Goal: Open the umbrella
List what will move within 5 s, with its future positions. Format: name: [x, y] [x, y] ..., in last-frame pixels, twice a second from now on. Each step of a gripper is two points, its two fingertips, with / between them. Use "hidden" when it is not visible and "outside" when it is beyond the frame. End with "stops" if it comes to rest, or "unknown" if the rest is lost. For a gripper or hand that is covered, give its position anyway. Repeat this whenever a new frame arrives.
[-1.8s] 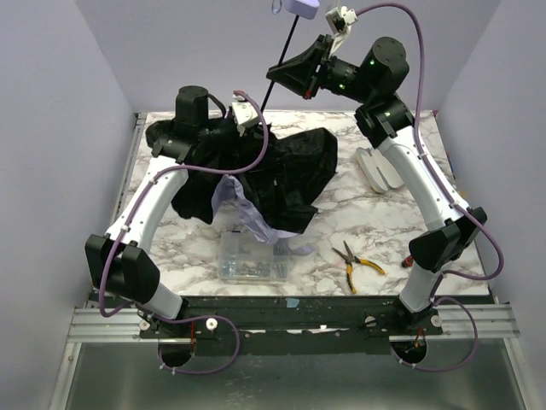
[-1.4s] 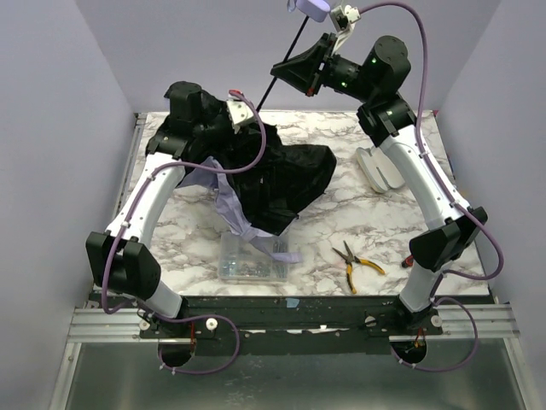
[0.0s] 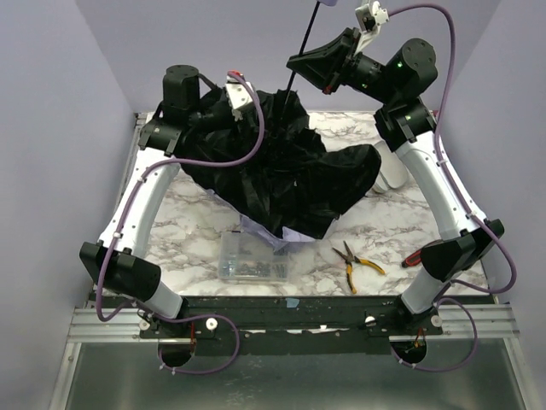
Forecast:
lavender umbrella with black lining: [271, 162] [263, 157] [276, 162] [273, 158] [269, 152] [258, 136] [249, 121] [234, 122] [260, 148] [273, 161] [283, 171]
robot's left gripper: [260, 106]/[268, 131] [239, 125]/[252, 150] [268, 103]/[285, 127] [280, 107]/[291, 119] [286, 103]/[291, 109] [268, 105]/[275, 113] [249, 101]/[266, 118] [239, 107]/[255, 133] [264, 95]/[275, 122] [287, 107]/[291, 119] [280, 124]/[285, 137]
robot's right gripper: [288, 60]/[288, 59] [290, 61]/[291, 60] [302, 42]/[303, 42] [303, 43]/[304, 42] [303, 44]/[303, 44] [303, 41]/[304, 40] [304, 31]/[305, 31] [304, 37]/[305, 36] [301, 43]/[302, 43] [298, 52]/[299, 51] [299, 52]/[300, 51]

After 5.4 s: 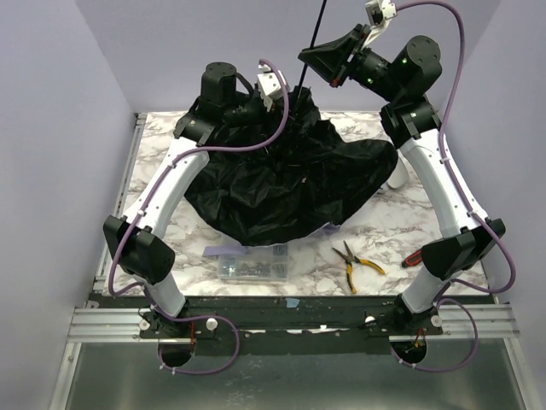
lavender umbrella with black lining: [283, 171] [287, 171] [290, 171] [290, 172] [289, 174] [286, 169] [279, 160] [273, 153] [267, 149] [262, 144] [259, 141]
robot's left gripper: [294, 116]/[295, 119] [297, 117]/[298, 119] [300, 118]/[301, 119] [301, 112]/[302, 114] [300, 107]/[304, 115] [298, 113]/[302, 119] [295, 113]/[298, 117] [284, 108]/[291, 116] [280, 106]/[288, 115] [274, 104]/[284, 115] [280, 106]/[281, 108]
robot's right gripper: [299, 52]/[300, 52] [299, 54]/[301, 51] [293, 72]/[300, 64] [288, 85]/[292, 80] [288, 83]/[289, 82] [290, 80]/[291, 79] [292, 72]/[293, 72] stops

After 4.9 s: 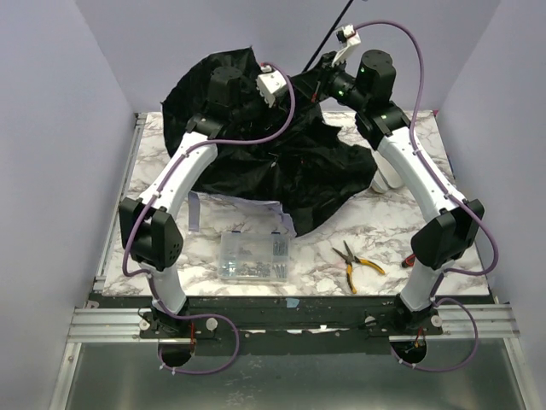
lavender umbrella with black lining: [260, 141] [253, 141] [244, 140] [224, 134] [184, 121] [165, 92] [164, 84] [167, 85] [169, 83] [172, 81] [178, 82]
robot's left gripper: [280, 110]/[282, 112] [275, 100]/[281, 108] [272, 102]/[276, 108] [260, 108]/[261, 110] [234, 83]/[236, 85] [232, 72]/[233, 75] [234, 88]/[234, 90] [237, 91]/[237, 94] [233, 77]/[232, 80] [230, 68]/[228, 71] [223, 57]/[222, 61]
robot's right gripper: [292, 76]/[293, 75] [295, 70]/[296, 70] [296, 66]/[297, 65] [294, 80]/[301, 75] [322, 107]/[340, 96] [331, 93]/[350, 85] [324, 115]/[333, 103] [293, 146]/[302, 130] [290, 164]/[293, 158] [298, 159]/[299, 158] [297, 153]/[297, 152]

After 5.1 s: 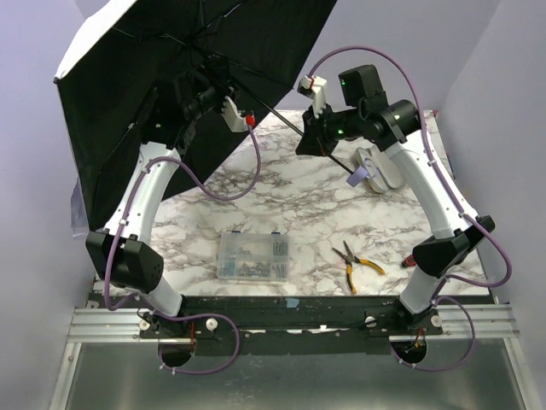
lavender umbrella with black lining: [179, 82] [184, 73] [187, 67] [183, 65] [172, 69] [170, 76] [168, 85] [158, 90] [171, 94] [201, 107] [222, 138]
robot's left gripper: [223, 57]/[222, 61] [223, 47]/[222, 51] [220, 39]/[219, 42] [215, 36]/[214, 40] [206, 41]/[206, 45] [204, 34]/[202, 45] [194, 44]/[190, 65] [224, 95]/[219, 125] [234, 174]/[230, 209] [225, 223]/[224, 257] [211, 242]/[214, 277]
robot's right gripper: [297, 153]/[298, 151] [298, 146]/[299, 144] [295, 141]/[296, 139] [299, 141]/[300, 139] [298, 145]/[299, 143] [291, 149]/[292, 148] [286, 169]/[287, 167] [273, 165]/[273, 164] [264, 168]/[265, 167] [265, 184]/[265, 183] [266, 194]/[272, 185]

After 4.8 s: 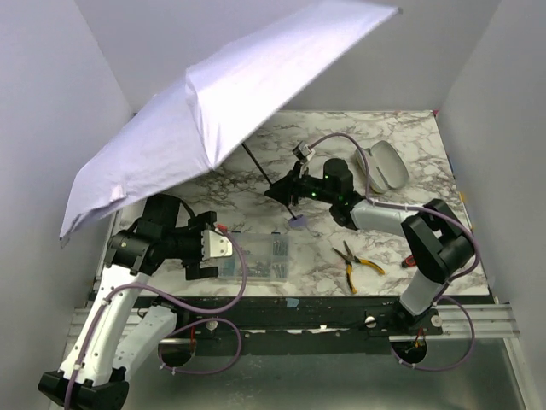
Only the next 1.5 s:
lavender umbrella with black lining: [220, 120] [224, 146] stops
robot's left gripper: [218, 233]/[219, 269] [197, 256]/[201, 290] [182, 245]/[193, 276] [174, 219]/[196, 242]
robot's right gripper: [265, 193]/[269, 187] [271, 200]/[284, 182] [304, 208]/[322, 183] [328, 212]/[351, 189]

